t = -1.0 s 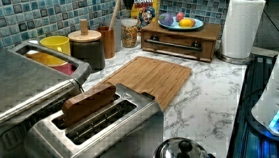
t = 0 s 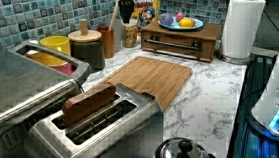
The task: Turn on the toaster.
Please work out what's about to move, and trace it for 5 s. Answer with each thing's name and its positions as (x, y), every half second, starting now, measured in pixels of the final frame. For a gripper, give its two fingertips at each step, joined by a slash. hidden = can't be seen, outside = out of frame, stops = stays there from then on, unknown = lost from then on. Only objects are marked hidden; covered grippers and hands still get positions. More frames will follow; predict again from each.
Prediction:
brown toast slice: (89, 106) (89, 106) (89, 106) (89, 106) (89, 106) (89, 106) (89, 106) (89, 106) (89, 106) (90, 117) (90, 120)
black robot gripper: (125, 23)/(127, 23) (133, 34)/(136, 33) (125, 41)/(127, 41) (137, 56)/(139, 56) (149, 72)/(152, 71) (153, 80)/(156, 79) (151, 83)/(154, 82) (150, 86)/(153, 85) (149, 89)/(151, 88) (150, 107)/(152, 106) (147, 111)/(150, 110)

